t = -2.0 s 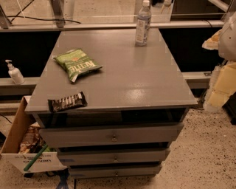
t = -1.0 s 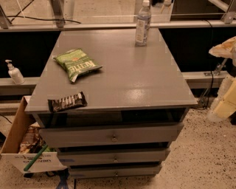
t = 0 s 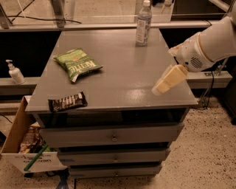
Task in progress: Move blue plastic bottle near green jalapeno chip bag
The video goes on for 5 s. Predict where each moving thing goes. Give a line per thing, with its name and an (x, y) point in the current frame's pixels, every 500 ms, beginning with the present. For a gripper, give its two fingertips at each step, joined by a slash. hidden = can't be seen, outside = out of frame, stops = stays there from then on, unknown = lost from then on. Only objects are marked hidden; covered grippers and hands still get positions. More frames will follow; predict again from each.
robot gripper with yellow fingers: (155, 92)/(169, 51) (153, 89)/(169, 49) (149, 80)/(168, 45) (147, 66)/(169, 37) (144, 55)/(168, 32) (138, 48)/(162, 27) (136, 45)/(160, 27) (133, 44)/(155, 28) (131, 44)/(150, 30) (128, 37)/(148, 26) (129, 31)/(147, 22)

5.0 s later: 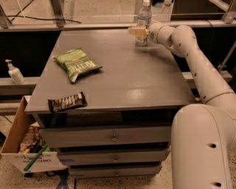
clear plastic water bottle: (143, 24) (144, 24) (146, 24) (137, 21) (124, 18) (123, 18) (121, 23) (117, 33) (113, 39) (108, 44) (103, 49)
robot gripper with yellow fingers: (129, 31)/(147, 22) (135, 27)/(143, 23) (137, 27)/(145, 23) (128, 24)/(136, 19) (115, 22)/(123, 16) (114, 22)/(122, 16) (111, 27)/(119, 20) (109, 39)/(116, 30) (105, 46)/(111, 37) (100, 51)/(107, 41) (96, 56)/(102, 45)

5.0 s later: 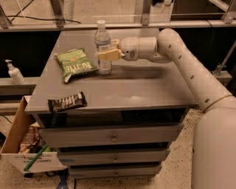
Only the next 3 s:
robot gripper with yellow fingers: (96, 56)/(102, 45) (95, 56)/(102, 45) (95, 56)/(101, 45) (96, 57)/(103, 43) (103, 58)/(107, 37) (112, 57)/(117, 30) (127, 49)/(136, 23)

